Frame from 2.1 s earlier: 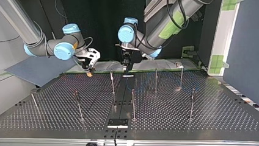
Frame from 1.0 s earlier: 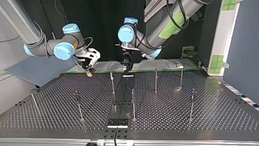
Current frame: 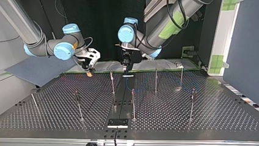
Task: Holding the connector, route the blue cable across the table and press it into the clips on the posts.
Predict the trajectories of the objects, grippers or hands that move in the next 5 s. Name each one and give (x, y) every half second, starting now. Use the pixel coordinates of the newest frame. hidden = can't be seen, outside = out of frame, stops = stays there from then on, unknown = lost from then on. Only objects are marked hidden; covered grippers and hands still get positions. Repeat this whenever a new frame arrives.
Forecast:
robot's right gripper: (92, 72) (92, 72) (92, 72) (92, 72) (92, 72) (92, 72) (92, 72) (96, 67) (96, 66) (96, 66) (92, 70)

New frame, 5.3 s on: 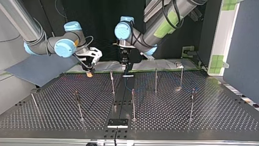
blue cable with connector: (143, 82) (143, 82) (143, 83) (143, 83) (142, 84) (142, 84) (141, 83) (140, 83) (138, 83) stops
robot's left gripper: (124, 69) (127, 71) (125, 71) (123, 74) (125, 82) (125, 78) (123, 74) (116, 71) (104, 66) (103, 69) (105, 72)
robot's right gripper: (92, 72) (94, 70) (94, 70) (92, 73) (88, 75) (86, 75) (86, 74) (86, 74) (82, 74) (80, 75) (80, 75)

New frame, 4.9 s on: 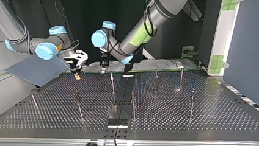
blue cable with connector: (138, 83) (138, 83) (138, 83) (137, 83) (135, 83) (132, 84) stops
robot's left gripper: (104, 71) (100, 78) (100, 78) (98, 79) (97, 81) (92, 85) (90, 90) (89, 92) (89, 92) (89, 94) (90, 97)
robot's right gripper: (80, 75) (81, 75) (81, 75) (79, 79) (70, 87) (62, 90) (60, 91) (60, 93) (61, 93) (61, 94) (62, 95)

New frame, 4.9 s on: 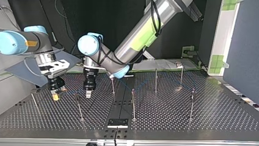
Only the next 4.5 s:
robot's left gripper: (89, 97) (91, 96) (93, 91) (89, 83) (87, 80) (83, 72) (76, 53) (82, 48) (95, 48) (105, 42)

